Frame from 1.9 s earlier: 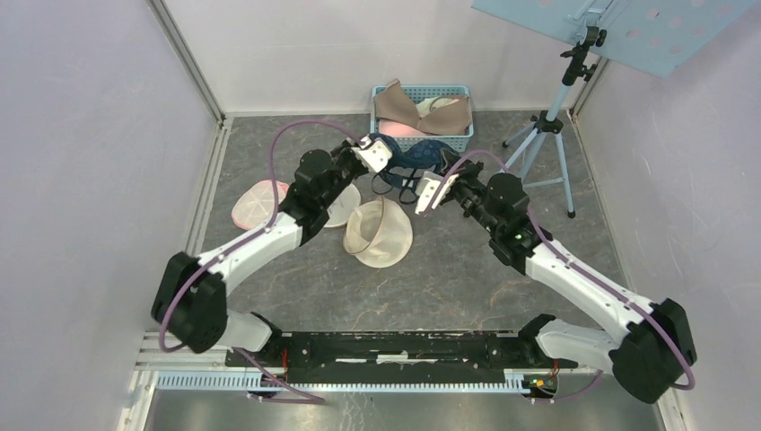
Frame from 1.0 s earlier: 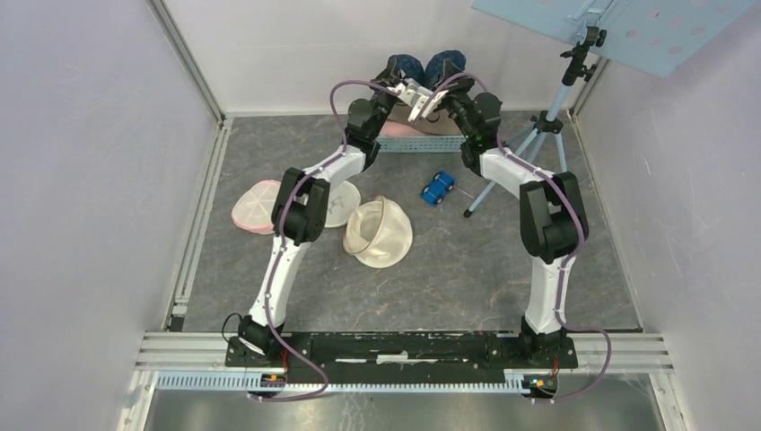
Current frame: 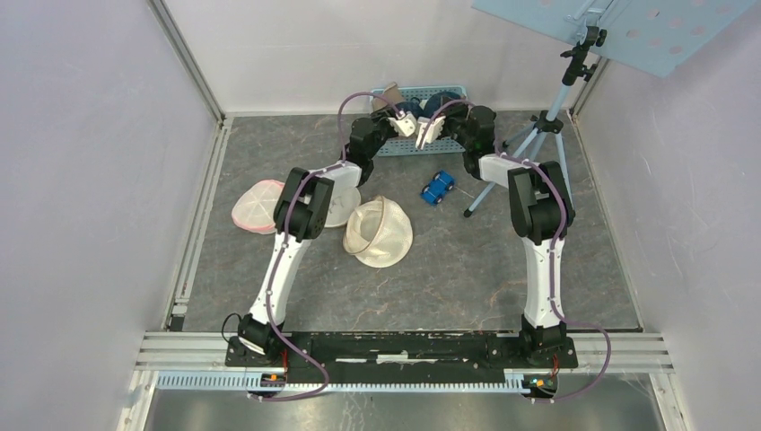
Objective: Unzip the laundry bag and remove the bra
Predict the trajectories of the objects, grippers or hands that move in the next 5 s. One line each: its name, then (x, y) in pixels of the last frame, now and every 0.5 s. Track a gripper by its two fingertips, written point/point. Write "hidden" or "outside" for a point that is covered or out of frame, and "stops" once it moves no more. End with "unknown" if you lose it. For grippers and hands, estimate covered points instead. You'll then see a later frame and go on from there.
navy blue bra: (428, 106) (424, 112) (422, 115) (421, 119) (419, 120) (417, 118) (416, 116) (417, 114) (422, 115) stops
robot's left gripper: (395, 104)/(400, 110) (393, 96)/(402, 110) (380, 108)/(388, 124) (373, 115)/(385, 131) (367, 124)/(381, 137) (362, 126)/(381, 138) (356, 135)/(376, 147) (337, 143)/(362, 154) (307, 171)/(332, 176) (309, 224)/(326, 220) (296, 189)/(307, 188)
robot's right gripper: (440, 101)/(441, 97) (438, 115)/(440, 94) (442, 132)/(441, 105) (439, 129)/(444, 97) (440, 121)/(451, 109) (439, 130)/(450, 121) (439, 121)/(450, 112) (433, 114)/(453, 97) (426, 100)/(449, 71) (388, 205)/(401, 179) (386, 209)/(404, 188)

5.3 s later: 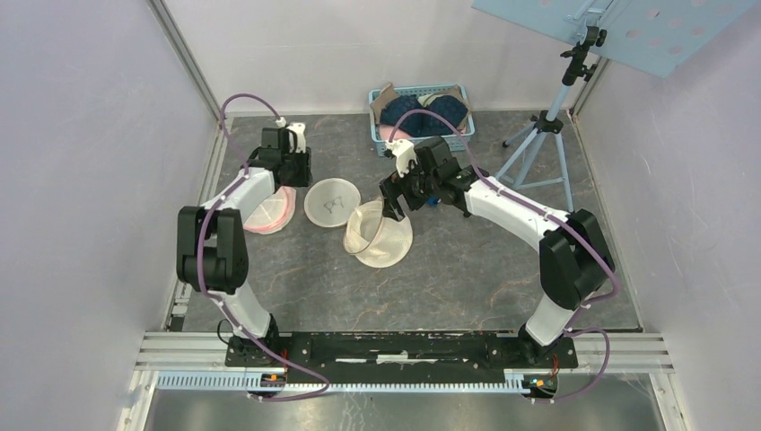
cream round mesh laundry bag: (361, 221) (361, 221) (362, 220) (358, 208) (349, 186) (352, 193) (356, 195) (359, 194) (357, 196) (353, 202) (355, 207)
robot's left gripper: (302, 179)/(312, 179) (302, 182)/(311, 183) (308, 191)/(314, 193) (311, 188)/(311, 188) (298, 142)/(298, 142) (309, 160)/(309, 160) (318, 152)/(318, 152) (314, 154)/(332, 173) (313, 168)/(330, 185) (323, 183)/(323, 183) (318, 190)/(318, 190)
robot's right gripper: (384, 213)/(405, 195) (379, 225)/(400, 212) (378, 233)/(396, 223) (393, 231)/(394, 231) (394, 223)/(394, 223) (387, 209)/(398, 190) (355, 170)/(358, 141) (351, 165)/(351, 165) (348, 170)/(348, 170) (356, 181)/(356, 165) (384, 206)/(391, 194)

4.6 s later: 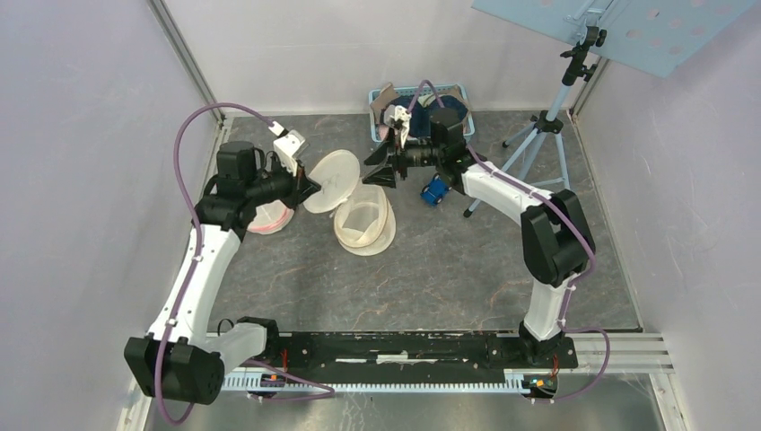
cream round mesh laundry bag: (352, 204) (356, 208) (360, 214) (363, 218) (363, 220) stops
robot's left gripper: (320, 185)/(320, 185) (327, 195)/(327, 195) (332, 198)/(332, 198) (346, 205)/(346, 205) (355, 216)/(355, 216) (357, 222)/(364, 236) (334, 199)/(350, 214) (340, 211)/(355, 220) (342, 225)/(358, 236) (334, 215)/(353, 227) (350, 212)/(369, 229)
robot's right gripper: (363, 180)/(365, 163) (385, 209)/(392, 199) (385, 216)/(394, 209) (385, 216)/(392, 210) (391, 214)/(398, 210) (396, 219)/(403, 215) (391, 212)/(398, 206) (376, 220)/(383, 214) (381, 229)/(387, 223) (369, 223)/(377, 214) (399, 197)/(414, 177)

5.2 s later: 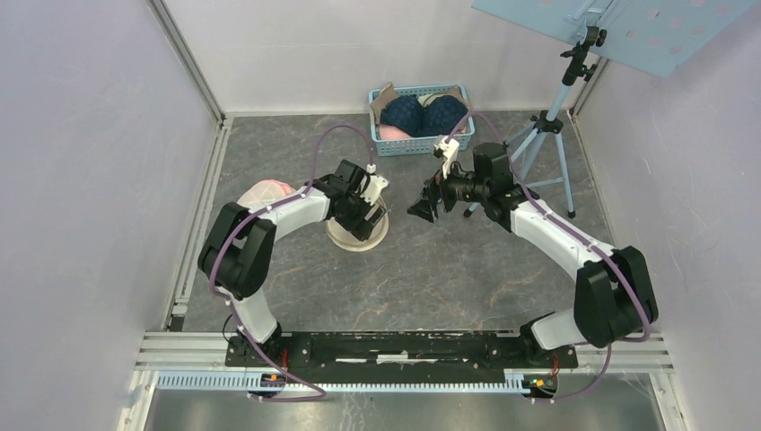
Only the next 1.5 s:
cream round mesh laundry bag: (357, 220) (337, 207) stops
robot's left gripper: (348, 219)/(367, 235) (328, 208)/(348, 221) (326, 188)/(349, 202) (297, 169)/(324, 178)
robot's right gripper: (409, 209)/(424, 188) (418, 220)/(433, 199) (427, 210)/(445, 187) (462, 194)/(485, 173)

